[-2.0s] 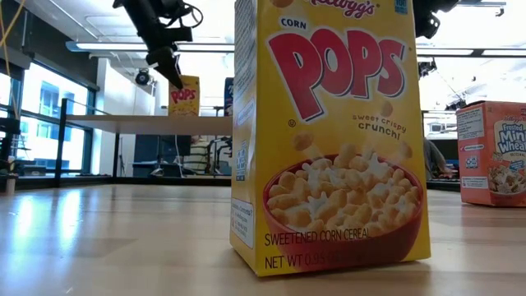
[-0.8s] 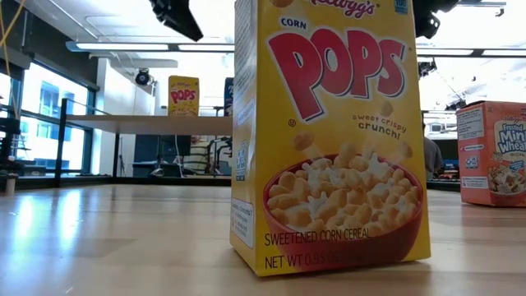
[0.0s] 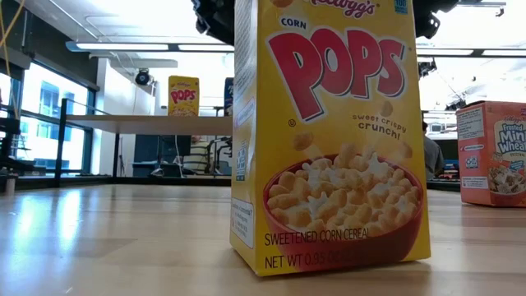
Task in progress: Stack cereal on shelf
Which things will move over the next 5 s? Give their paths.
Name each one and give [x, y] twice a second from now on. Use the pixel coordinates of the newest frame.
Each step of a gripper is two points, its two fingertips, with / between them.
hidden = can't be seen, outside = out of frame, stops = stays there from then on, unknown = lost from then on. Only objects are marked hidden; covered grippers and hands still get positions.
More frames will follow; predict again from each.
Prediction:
orange Mini-Wheats cereal box: hidden hidden hidden hidden hidden hidden hidden hidden [231, 63] [202, 50] [168, 46]
robot's left gripper: [250, 52]/[259, 46] [268, 76]/[282, 71] [280, 92]/[296, 87] [290, 97]/[307, 90] [291, 119]/[310, 114] [288, 126]/[302, 122] [290, 126]/[298, 124] [271, 110]/[276, 106] [241, 62]/[243, 56] [200, 26]/[200, 18] [170, 29]/[168, 25]

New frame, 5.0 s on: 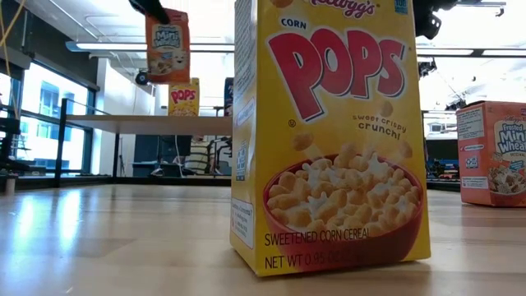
orange Mini-Wheats cereal box: [168, 46] [154, 59] [147, 59] [142, 68] [140, 86] [139, 94] stops
robot's left gripper: [170, 29]/[168, 25] [156, 40]/[155, 41] [147, 32]/[147, 34] [145, 55]/[144, 55] [143, 73]/[143, 72] [145, 82]/[145, 81] [144, 83]/[145, 82] [146, 72]/[149, 71] [142, 53]/[147, 51] [124, 71]/[131, 73] [125, 84]/[133, 87]

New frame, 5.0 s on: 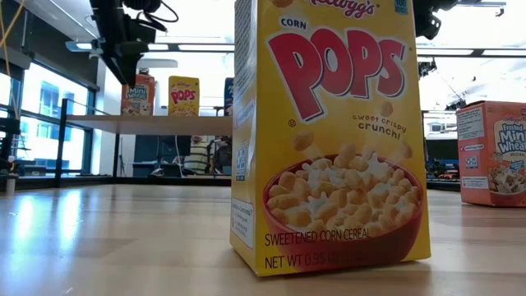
robot's left gripper: [125, 84]/[133, 87] [125, 89]/[133, 93] [127, 86]/[135, 91] [128, 86]/[137, 90] [148, 74]/[155, 72] [155, 63]/[161, 56] [161, 47]/[165, 35] [178, 23]/[181, 5] stops
robot's right gripper: [381, 43]/[381, 57] [381, 43]/[381, 58] [381, 43]/[381, 58] [381, 43]/[381, 58] [381, 43]/[381, 57] [381, 43]/[381, 58] [381, 42]/[381, 57] [352, 16]/[354, 32] [342, 12]/[347, 20] [334, 39]/[341, 44] [329, 66]/[337, 73]

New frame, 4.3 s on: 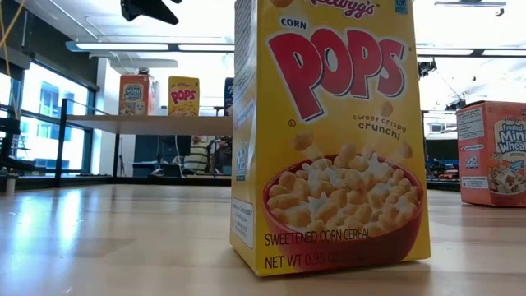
robot's right gripper: [339, 23]/[345, 29] [332, 54]/[340, 59] [325, 89]/[334, 95] [324, 115]/[334, 120] [322, 119]/[331, 125] [321, 117]/[329, 124] [322, 127]/[329, 131] [321, 136]/[328, 139] [322, 143]/[329, 145] [326, 145]/[332, 146] [327, 145]/[331, 146]

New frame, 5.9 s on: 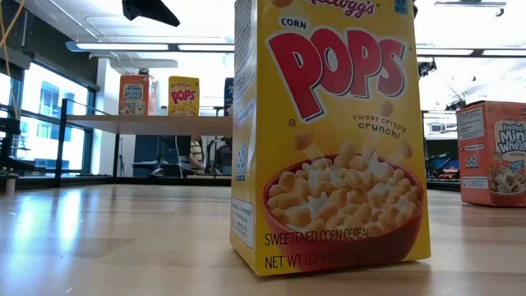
yellow Corn Pops cereal box: hidden hidden hidden hidden hidden hidden hidden hidden [244, 99] [236, 72] [238, 72]
robot's left gripper: [180, 25]/[184, 1] [192, 26]/outside [206, 49]/[209, 25] [214, 38]/[216, 13] [215, 27]/[216, 0] [222, 59]/[224, 37] [234, 75]/[234, 54] [247, 57]/[244, 32] [250, 55]/[246, 31] [250, 55]/[247, 31] [251, 51]/[248, 29]
robot's right gripper: [338, 126]/[341, 129] [346, 114]/[346, 121] [336, 100]/[335, 109] [316, 55]/[314, 67] [309, 48]/[307, 60] [304, 75]/[302, 87] [296, 88]/[293, 99] [281, 84]/[279, 94] [272, 74]/[271, 84] [269, 45]/[267, 58] [269, 46]/[268, 59]

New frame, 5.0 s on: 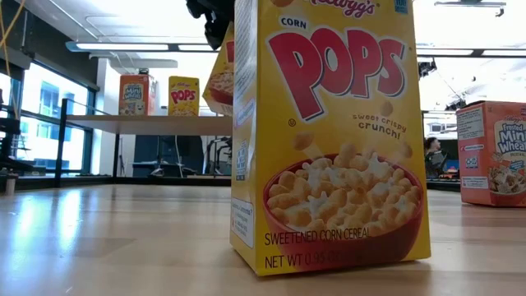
yellow Corn Pops cereal box: [238, 72] [237, 72] [237, 72] [236, 72] [232, 62] [226, 38] [213, 29] [192, 43] [184, 57] [180, 64] [178, 67]
robot's left gripper: [251, 51]/[248, 29] [251, 47]/[249, 32] [251, 46]/[249, 33] [251, 46]/[249, 33] [248, 40]/[245, 28] [234, 23]/[231, 12] [213, 5]/outside [189, 22]/[188, 16] [182, 40]/[181, 35] [177, 46]/[177, 41] [173, 52]/[173, 47]
robot's right gripper: [269, 46]/[268, 59] [269, 46]/[268, 59] [269, 46]/[268, 59] [269, 44]/[268, 62] [276, 45]/[274, 66] outside/[296, 16] outside/[339, 2] outside/[362, 22] [394, 30]/[376, 53] [413, 45]/[390, 67] [421, 71]/[398, 90]

